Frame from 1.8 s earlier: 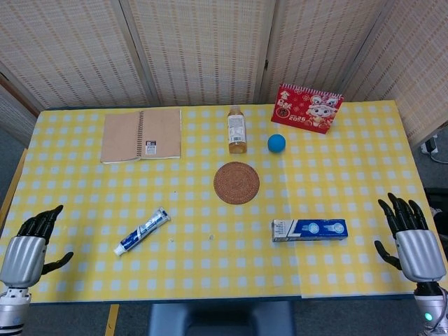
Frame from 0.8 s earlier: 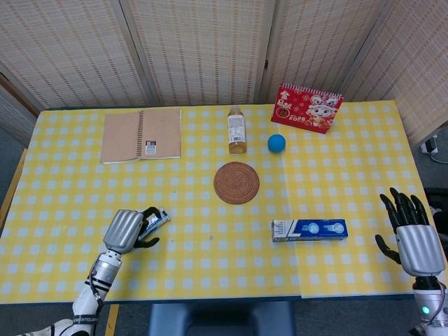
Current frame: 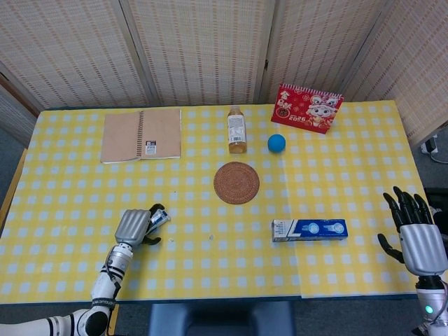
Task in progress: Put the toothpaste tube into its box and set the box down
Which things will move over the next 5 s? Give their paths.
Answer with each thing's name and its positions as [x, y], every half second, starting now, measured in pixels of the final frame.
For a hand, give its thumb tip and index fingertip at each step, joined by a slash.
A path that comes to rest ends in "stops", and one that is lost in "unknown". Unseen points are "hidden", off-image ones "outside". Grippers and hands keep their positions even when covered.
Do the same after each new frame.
blue and white toothpaste tube: [143, 231] [143, 231] [143, 231] [143, 234] [144, 235] [144, 234] [147, 232] [161, 229] [167, 229] [165, 231] [161, 229]
left robot hand: [160, 239]/[164, 209] [158, 237]/[161, 209] [156, 238]/[157, 210] [158, 243]/[160, 219] [158, 244]/[159, 223] [156, 239]/[156, 222] [159, 235]/[158, 222] [162, 233]/[160, 218] [164, 235]/[160, 216] [163, 237]/[158, 215] [159, 235]/[153, 214]
right robot hand: [379, 234]/[384, 193] [380, 233]/[385, 193] [381, 233]/[386, 192] [380, 234]/[386, 193] [380, 235]/[386, 194] [380, 235]/[385, 194] [377, 236]/[381, 195] [367, 235]/[365, 195] [347, 236]/[338, 200] [325, 239]/[312, 208] [315, 240]/[306, 215]

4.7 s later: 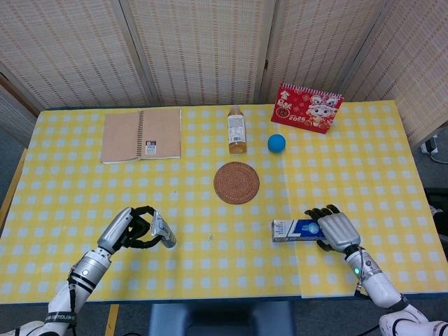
blue and white toothpaste tube: [163, 230] [160, 228] [158, 220] [160, 204] [171, 193] [182, 186] [191, 188] [197, 191] [200, 193] [204, 194] hidden
blue and white toothpaste box: [309, 230] [309, 230] [300, 227] [281, 216] [254, 215] [231, 216] [218, 218] [214, 216] [216, 213] [218, 213] [227, 214]
left robot hand: [161, 237]/[155, 214] [158, 234]/[152, 213] [156, 228]/[150, 204] [158, 212]/[148, 186] [169, 202]/[160, 174] [180, 196]/[171, 168] [189, 197]/[181, 170] [194, 200]/[186, 172] [195, 200]/[187, 171] [195, 198]/[198, 167] [189, 201]/[180, 147]
right robot hand: [318, 241]/[305, 212] [314, 240]/[306, 218] [307, 237]/[300, 216] [288, 229]/[286, 205] [261, 229]/[260, 204] [239, 231]/[238, 205] [226, 232]/[225, 206] [222, 230]/[222, 203] [223, 227]/[224, 200] [225, 226]/[226, 200] [235, 228]/[234, 200]

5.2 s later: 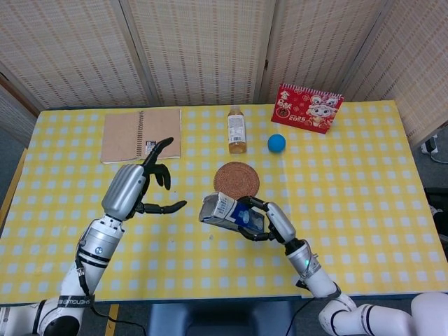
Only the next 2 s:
blue and white toothpaste box: [231, 214] [270, 219] [278, 226] stops
left robot hand: [186, 202]/[173, 139] [130, 201]/[131, 149] [121, 215]/[124, 165] [112, 222]/[115, 172] [77, 239]/[71, 192]
right robot hand: [239, 228]/[238, 200] [277, 231]/[274, 207] [283, 237]/[276, 214] [294, 234]/[286, 197] [346, 231]/[343, 191]

